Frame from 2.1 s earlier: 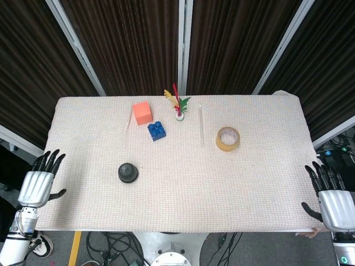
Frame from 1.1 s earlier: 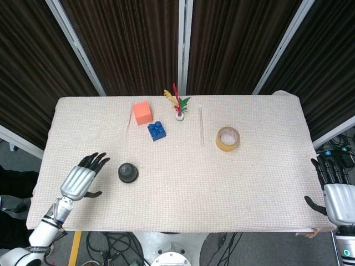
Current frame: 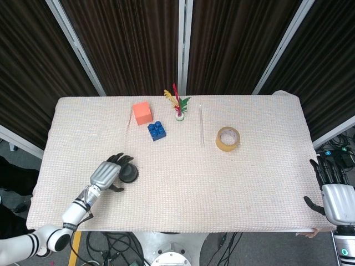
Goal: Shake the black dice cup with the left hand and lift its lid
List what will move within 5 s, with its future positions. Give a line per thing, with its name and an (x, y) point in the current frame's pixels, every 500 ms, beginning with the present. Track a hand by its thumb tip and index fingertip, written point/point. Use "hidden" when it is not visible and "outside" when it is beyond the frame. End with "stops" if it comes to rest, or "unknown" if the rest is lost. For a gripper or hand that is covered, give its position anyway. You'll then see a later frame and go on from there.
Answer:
black dice cup lid: (128, 172) (128, 172) (128, 172) (128, 172) (128, 172) (128, 172) (128, 172) (128, 171) (128, 170) (128, 168) (128, 164)
black dice cup base with dice: (128, 173) (128, 173) (128, 173) (128, 173) (128, 173) (128, 173) (128, 173) (128, 173) (128, 171) (129, 169) (130, 166)
left robot hand: (123, 189)/(133, 158) (127, 187)/(136, 157) (127, 186)/(136, 156) (128, 186)/(137, 155) (129, 185)/(137, 155) (128, 185)/(137, 155) (128, 184)/(137, 156) (129, 184)/(137, 158) (128, 182)/(136, 161) (128, 180)/(136, 160) (129, 177)/(136, 156)
right robot hand: (305, 197)/(311, 160) (306, 197)/(312, 160) (307, 197)/(313, 160) (307, 197)/(314, 160) (308, 197)/(315, 160) (308, 197)/(315, 160) (308, 197)/(316, 160) (308, 197)/(316, 160) (309, 197)/(317, 160) (310, 197)/(318, 159) (312, 197)/(321, 159)

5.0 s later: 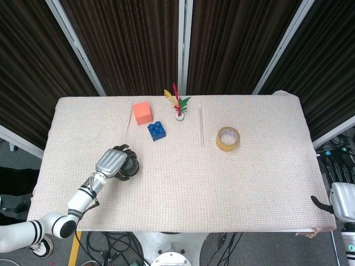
black dice cup lid: (128, 166) (129, 156) (129, 157) (134, 155) (141, 151) (158, 166) (141, 151) (134, 144) (160, 168) (146, 157) (144, 168)
black dice cup base with dice: (129, 167) (130, 158) (130, 159) (135, 156) (142, 152) (159, 167) (141, 152) (135, 146) (160, 168) (148, 158) (145, 169)
left robot hand: (129, 178)/(136, 157) (129, 169)/(137, 148) (130, 170)/(137, 149) (134, 168)/(142, 147) (140, 164)/(150, 142) (155, 179)/(168, 158) (140, 164)/(149, 143) (134, 157)/(142, 136) (156, 179)/(170, 159) (144, 170)/(155, 149) (142, 180)/(153, 160)

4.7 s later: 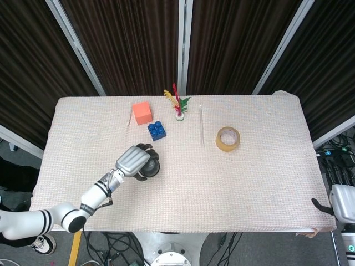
black dice cup lid: (149, 167) (140, 169) (140, 170) (140, 170) (140, 170) (140, 170) (139, 170) (139, 167) (130, 160) (125, 155) (125, 155)
black dice cup base with dice: (150, 168) (141, 170) stops
left robot hand: (146, 179)/(158, 158) (139, 181)/(149, 161) (139, 181)/(149, 162) (140, 182)/(149, 162) (139, 182)/(150, 159) (138, 181)/(150, 157) (137, 180)/(148, 162) (136, 178)/(148, 160) (127, 170)/(138, 149) (120, 164)/(131, 138) (104, 162)/(108, 130)

